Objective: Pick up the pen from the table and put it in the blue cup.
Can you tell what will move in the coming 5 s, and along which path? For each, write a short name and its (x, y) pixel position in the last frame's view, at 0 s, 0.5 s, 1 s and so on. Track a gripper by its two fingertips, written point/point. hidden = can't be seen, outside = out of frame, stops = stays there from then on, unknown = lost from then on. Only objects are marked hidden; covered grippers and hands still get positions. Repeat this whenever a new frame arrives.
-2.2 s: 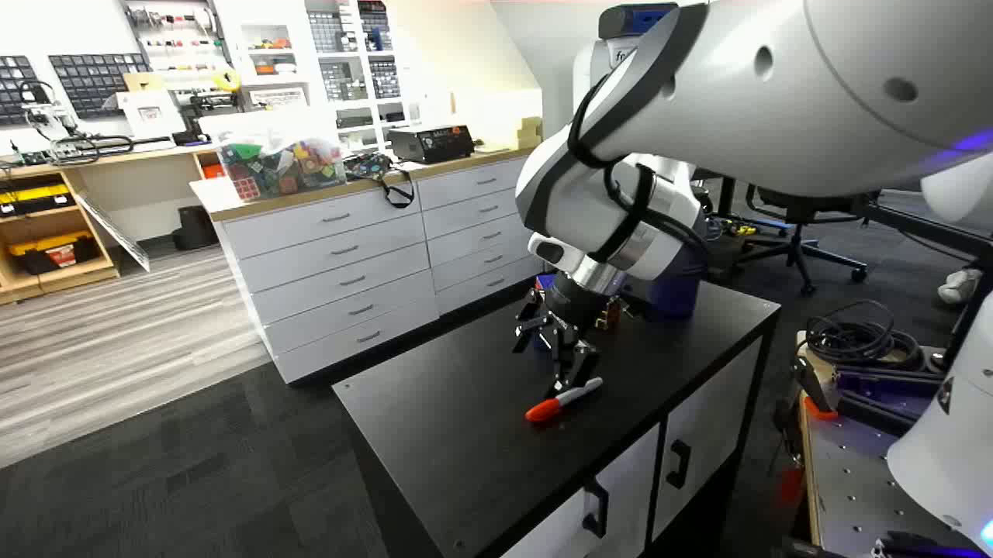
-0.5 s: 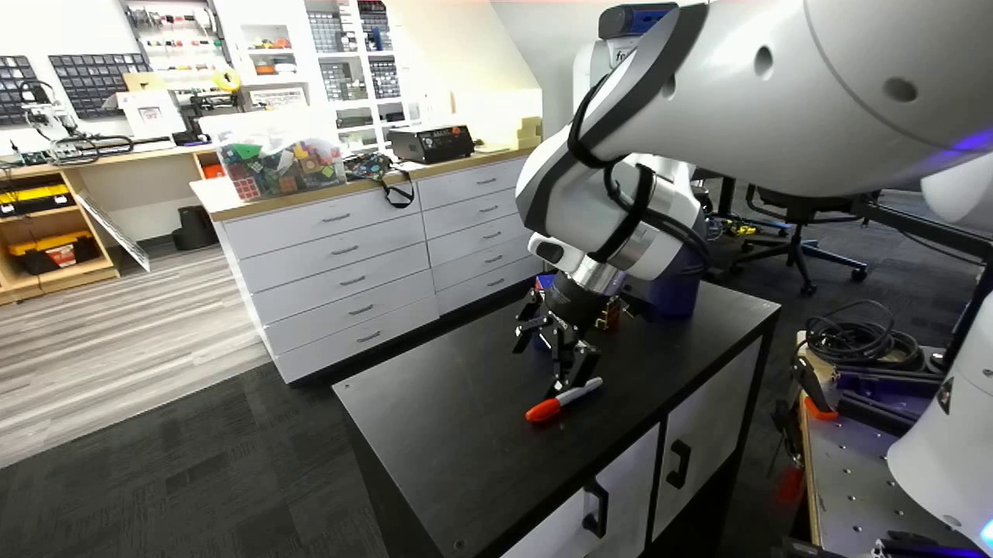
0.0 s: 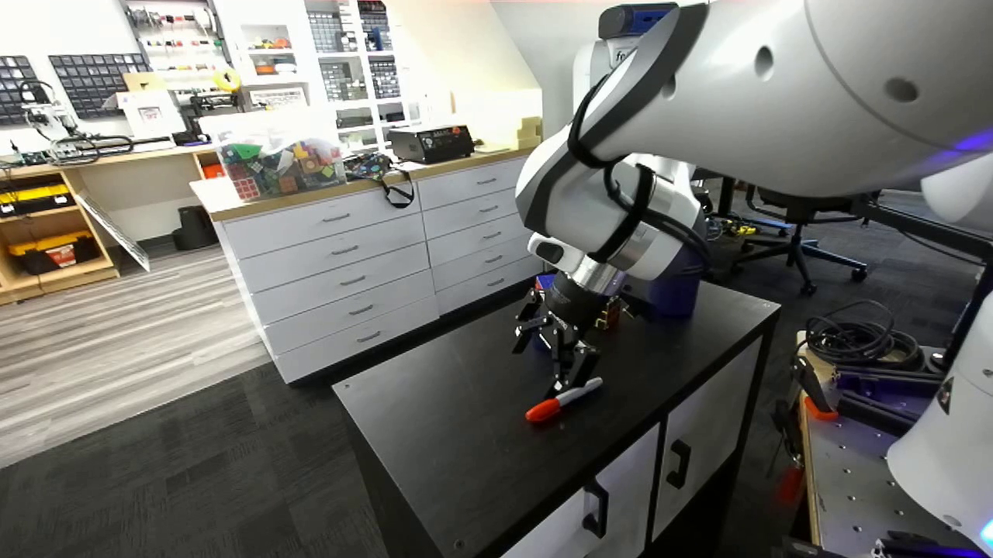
black robot gripper: (517, 350)/(552, 392) (517, 350)/(552, 392) (518, 350)/(554, 392) (522, 348)/(558, 392) (527, 348)/(565, 391) (529, 350)/(568, 391) (530, 352)/(571, 392) (534, 354)/(576, 392) (544, 354)/(586, 391) (554, 356)/(596, 391) (562, 361)/(604, 396)

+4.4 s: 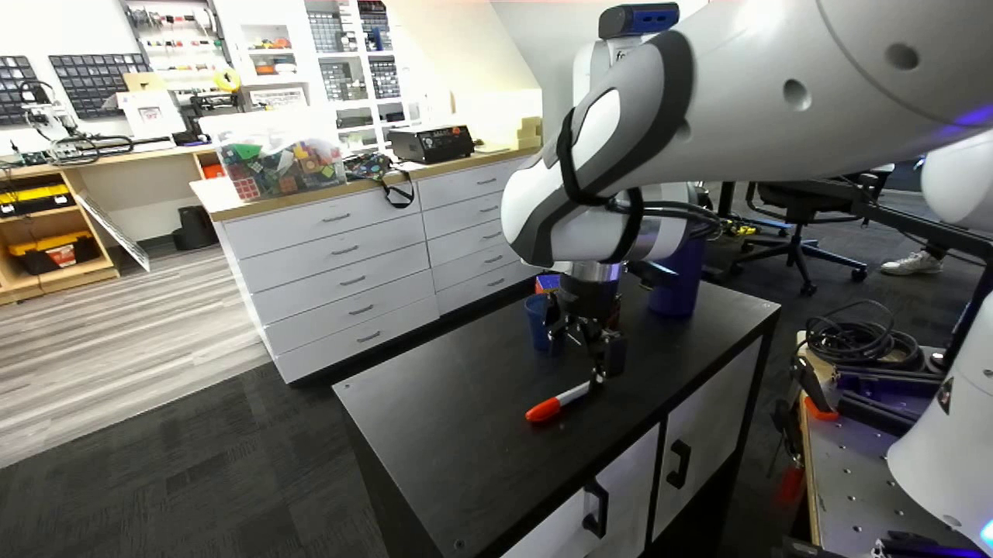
grey marker pen with red cap: (563, 400) (563, 400) (563, 400) (562, 400) (561, 401) (560, 401) (561, 403) (561, 404) (552, 386) (542, 370) (537, 349)
black robot gripper: (552, 355)/(594, 391) (560, 360)/(602, 395) (568, 365)/(610, 399) (574, 371)/(608, 401) (578, 378)/(604, 403) (583, 384)/(601, 404) (585, 388)/(597, 403) (586, 391)/(592, 400) (578, 374)/(584, 384) (567, 359)/(573, 368) (561, 338)/(567, 348)

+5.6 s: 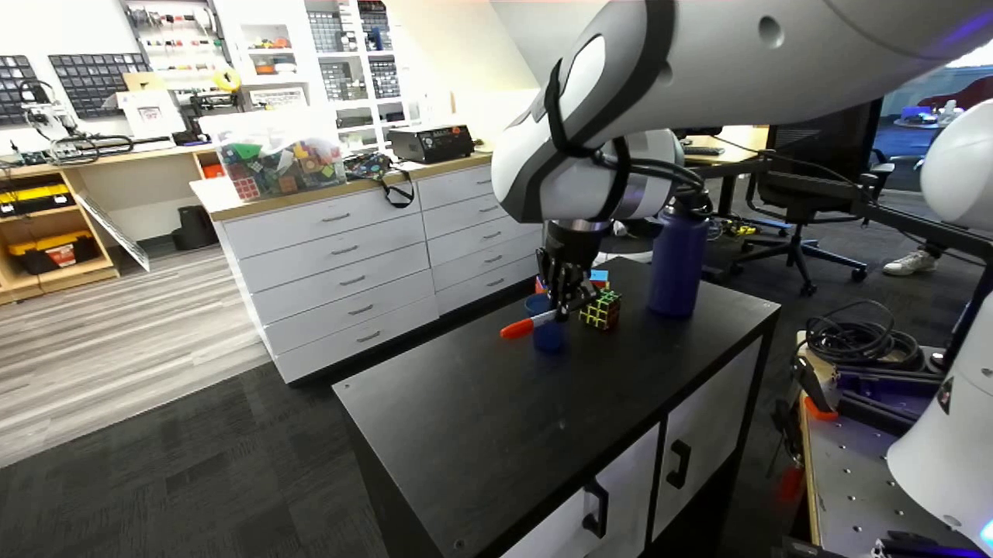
grey marker pen with red cap: (534, 322) (534, 305) (530, 288) (531, 281) (535, 276) (538, 274) (537, 275) (540, 271) (546, 260) stops
black robot gripper: (557, 312)/(562, 321) (557, 293)/(562, 300) (553, 276)/(558, 284) (554, 266)/(558, 273) (558, 259)/(563, 266) (560, 255)/(564, 263) (559, 256)/(563, 264) (559, 250)/(564, 258) (560, 239)/(566, 245) stops

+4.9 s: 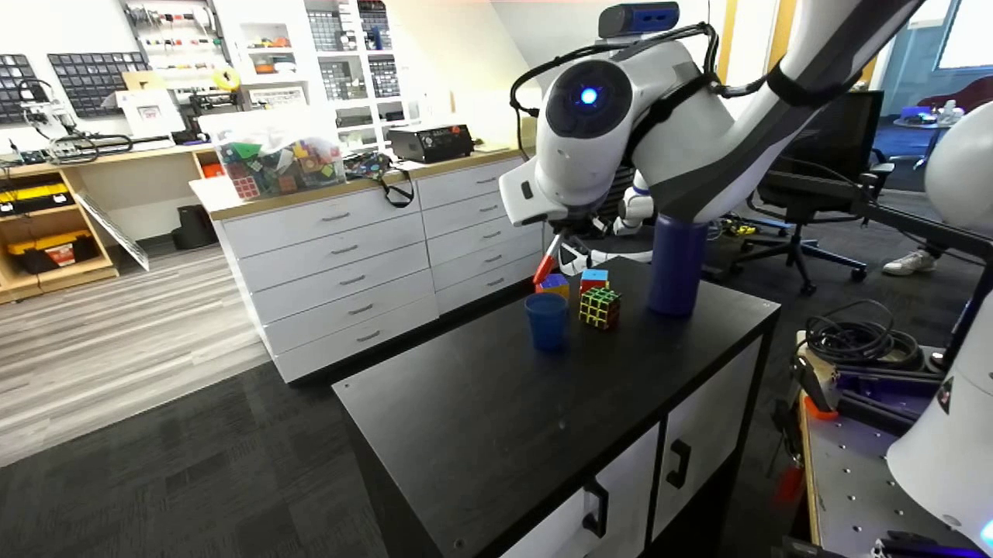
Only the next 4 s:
grey marker pen with red cap: (549, 257) (549, 263) (550, 265) (550, 264) (553, 270) (558, 281) (556, 301) (554, 311) (554, 312)
black robot gripper: (557, 233)/(565, 237) (555, 238)/(562, 243) (554, 240)/(562, 244) (554, 239)/(563, 244) (556, 246)/(565, 250) (560, 257)/(571, 262) (556, 263)/(582, 272) (544, 249)/(590, 263) (541, 245)/(591, 260)

